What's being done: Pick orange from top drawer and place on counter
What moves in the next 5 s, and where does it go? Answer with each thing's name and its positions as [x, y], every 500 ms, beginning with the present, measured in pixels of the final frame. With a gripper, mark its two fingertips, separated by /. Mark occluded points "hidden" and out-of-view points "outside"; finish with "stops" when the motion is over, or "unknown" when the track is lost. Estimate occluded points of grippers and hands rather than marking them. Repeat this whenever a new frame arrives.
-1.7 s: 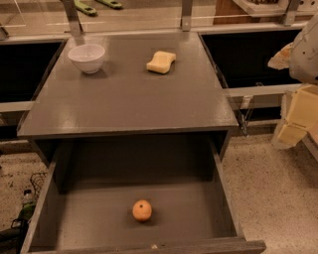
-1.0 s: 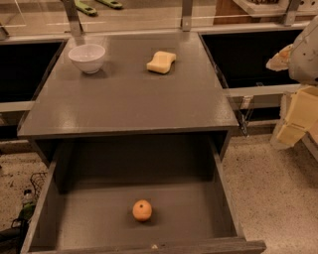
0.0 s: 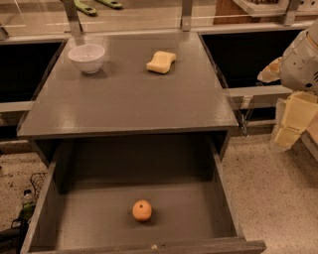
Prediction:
robot gripper: [276, 150]/[258, 78] [265, 169]/[239, 94] [256, 183]/[227, 104] [244, 194]/[216, 116] [221, 207]/[201, 132] [217, 209]/[202, 136] [212, 211]/[198, 138] [204, 212]/[190, 140] [192, 213]/[175, 144] [183, 214]/[165, 147] [179, 217]/[164, 151]

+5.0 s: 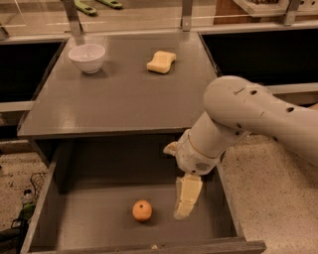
robot gripper: [179, 217]/[164, 151] [174, 219]/[162, 154] [169, 222]/[158, 158] [163, 226]/[152, 161] [158, 229]/[146, 165] [154, 232]/[144, 167] [151, 234]/[141, 169] [148, 236]/[139, 171] [145, 237]/[137, 175] [139, 241]/[130, 178] [136, 239]/[128, 177]

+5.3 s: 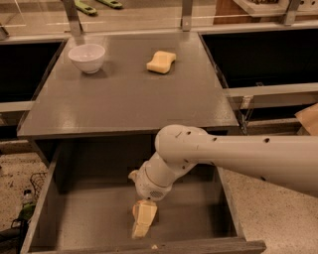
orange: [142, 211] [142, 211] [142, 211] [142, 211] [142, 211] [142, 210] [142, 209] [141, 207] [139, 205] [136, 201] [137, 194]
robot gripper: [137, 237]/[129, 176] [139, 238]/[132, 178] [142, 239]/[135, 181] [138, 241]/[129, 184] [134, 234]/[128, 192] [130, 226]/[128, 202] [129, 221]/[128, 207] [128, 219]/[127, 206] [125, 218]/[124, 204] [123, 216]/[121, 201] [123, 209]/[120, 192]

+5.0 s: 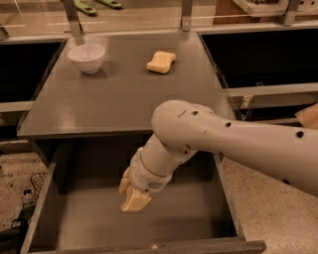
orange: [137, 194] [137, 184] [137, 153] [139, 150] [142, 137] [143, 123] [140, 113] [144, 107] [146, 107] stops
robot gripper: [123, 209]/[120, 192] [123, 199]/[120, 182] [123, 168]/[121, 151] [125, 165]/[123, 148] [128, 151]/[125, 136] [128, 137]/[126, 123] [126, 126]/[124, 114] [130, 118]/[128, 106] [132, 117]/[130, 106] [134, 116]/[132, 105] [135, 116]/[133, 105]

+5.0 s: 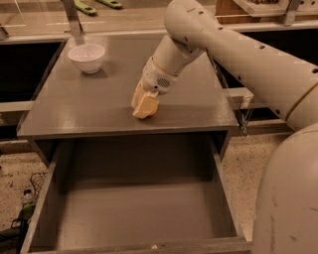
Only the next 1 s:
robot gripper: [135, 116]/[133, 105] [136, 118]/[133, 105] [139, 126]/[132, 103]

